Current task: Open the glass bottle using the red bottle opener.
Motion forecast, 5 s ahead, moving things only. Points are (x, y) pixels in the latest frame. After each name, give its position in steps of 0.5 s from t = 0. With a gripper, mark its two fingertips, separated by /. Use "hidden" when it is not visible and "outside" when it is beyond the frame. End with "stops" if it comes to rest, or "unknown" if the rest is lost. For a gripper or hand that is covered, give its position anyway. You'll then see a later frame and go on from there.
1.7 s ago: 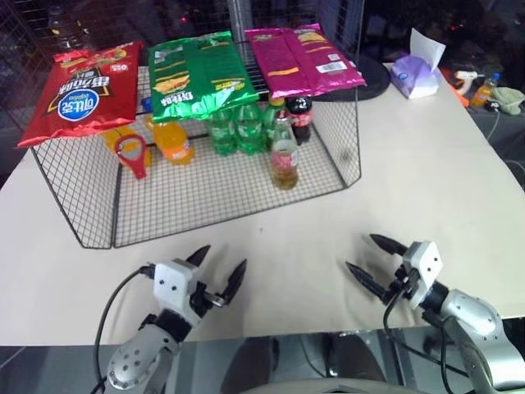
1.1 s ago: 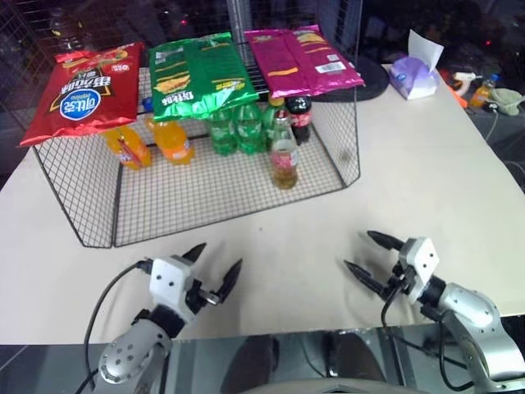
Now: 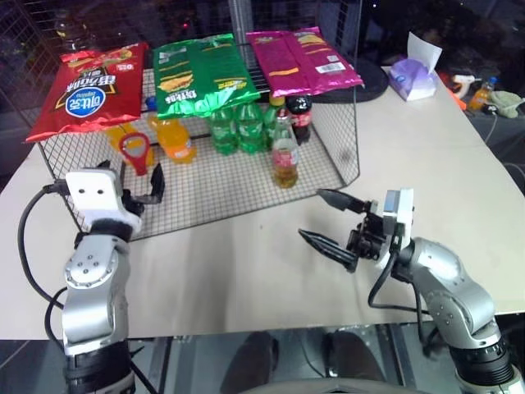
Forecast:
red bottle opener: (135, 152) (132, 153) (128, 155) (128, 156) (178, 165) (263, 182) (290, 189) (290, 193) (290, 196) stops
metal bottle cap: (283, 112) (281, 112) (278, 112) (276, 112) (273, 112) stops
left gripper: (109, 161)/(159, 163) (115, 155)/(151, 155) (121, 150)/(143, 148) (129, 145)/(139, 143) (186, 154)/(193, 154) (273, 173)/(281, 175) (304, 181)/(312, 184) (305, 185)/(313, 188) (305, 189)/(313, 191) stops
right gripper: (298, 230)/(317, 190) (298, 230)/(318, 192) (298, 231)/(319, 193) (298, 232)/(320, 194) (295, 232)/(317, 198) (281, 231)/(302, 202) (270, 230)/(285, 210) (272, 230)/(279, 220) (272, 233)/(278, 222) (279, 236)/(290, 222) (283, 233)/(292, 221)

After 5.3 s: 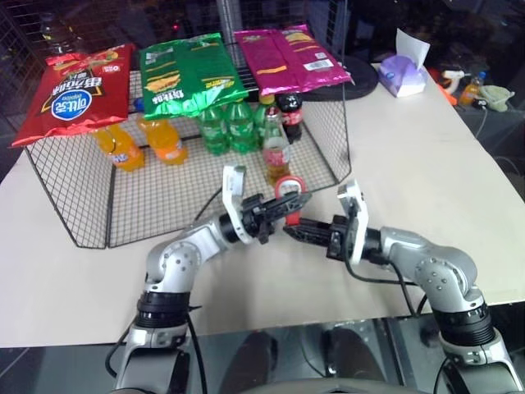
red bottle opener: (290, 199) (299, 195) (320, 188) (341, 184) (363, 181) (358, 174) (352, 165) (346, 167) (343, 169) (329, 168) (306, 165)
glass bottle: (276, 151) (276, 151) (276, 151) (277, 151) (278, 150) (274, 168) (270, 191) (262, 200) stops
metal bottle cap: (272, 110) (272, 110) (273, 110) (273, 110) (274, 109) (273, 128) (272, 152) (259, 166) (257, 170) (258, 169) (261, 169)
left gripper: (304, 192)/(312, 195) (301, 189)/(311, 196) (292, 178)/(309, 191) (279, 159)/(305, 169) (266, 140)/(301, 147) (265, 156)/(296, 165) (261, 176)/(293, 190) (252, 175)/(289, 195) (248, 159)/(285, 182) (249, 159)/(282, 179) (252, 165)/(277, 178)
right gripper: (283, 228)/(289, 220) (291, 223)/(297, 216) (311, 213)/(317, 208) (330, 208)/(336, 204) (349, 204)/(354, 200) (345, 197)/(351, 194) (340, 190)/(347, 185) (336, 190)/(342, 186) (334, 192)/(341, 188) (324, 188)/(330, 183) (307, 181)/(312, 174)

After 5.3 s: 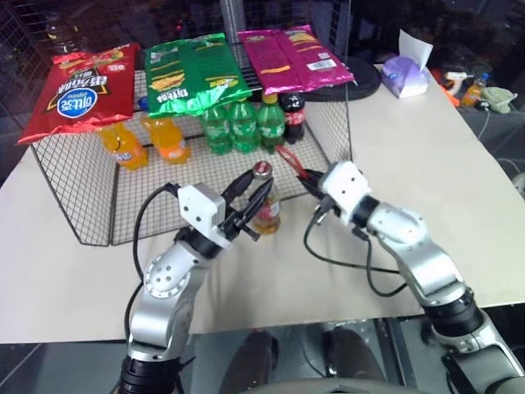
red bottle opener: (292, 163) (282, 163) (275, 163) (272, 162) (272, 162) (271, 160) (276, 142) (284, 128) (289, 126) (299, 139) (306, 159)
metal bottle cap: (262, 168) (263, 168) (263, 167) (263, 167) (263, 167) (263, 166) (263, 167) (258, 169) (277, 221) (281, 268) (273, 277)
left gripper: (253, 169)/(273, 178) (253, 169)/(273, 177) (253, 168)/(273, 176) (254, 167)/(272, 175) (254, 167)/(273, 175) (254, 168)/(274, 176) (254, 168)/(274, 175) (251, 172)/(277, 183) (247, 173)/(282, 192) (244, 186)/(279, 209) (243, 199)/(275, 223)
right gripper: (297, 176)/(302, 169) (292, 170)/(295, 162) (290, 165)/(291, 155) (291, 160)/(290, 147) (292, 159)/(290, 146) (291, 154)/(288, 141) (295, 136)/(294, 123) (304, 128)/(304, 113) (307, 129)/(308, 113) (312, 146)/(313, 134) (313, 170)/(317, 163)

